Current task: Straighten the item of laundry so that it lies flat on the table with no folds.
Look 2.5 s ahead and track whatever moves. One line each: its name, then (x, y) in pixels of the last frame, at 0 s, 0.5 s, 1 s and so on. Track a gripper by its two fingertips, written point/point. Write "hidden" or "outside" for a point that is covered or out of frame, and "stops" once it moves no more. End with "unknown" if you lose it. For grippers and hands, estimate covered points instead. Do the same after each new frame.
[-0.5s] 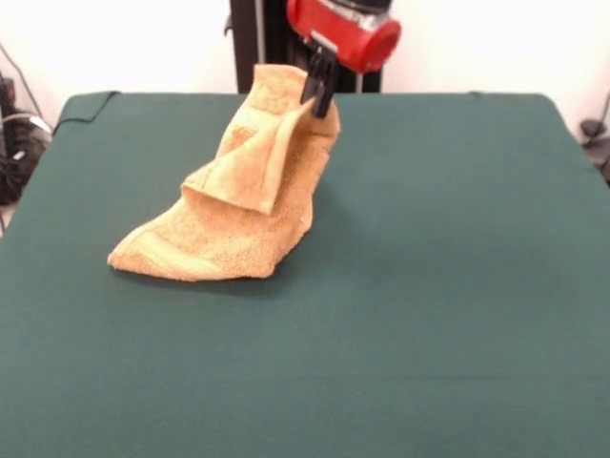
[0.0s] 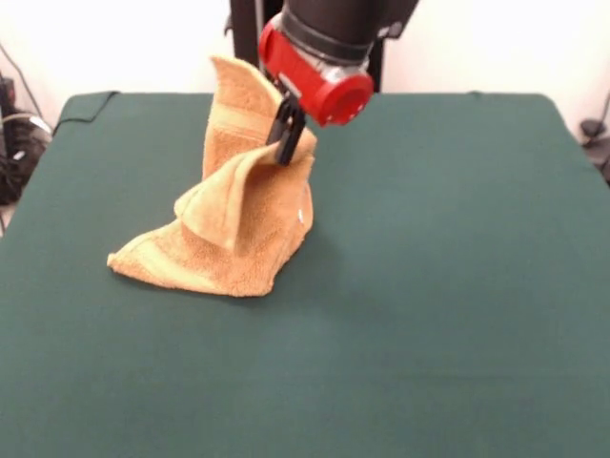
orange towel: (234, 198) (227, 210) (228, 213) (227, 220) (230, 215) (221, 194)
robot gripper: (270, 148)/(283, 163) (254, 182)/(262, 203) (287, 199)/(289, 216) (293, 200)/(284, 214) (272, 167)/(262, 181) (232, 77)/(223, 93)

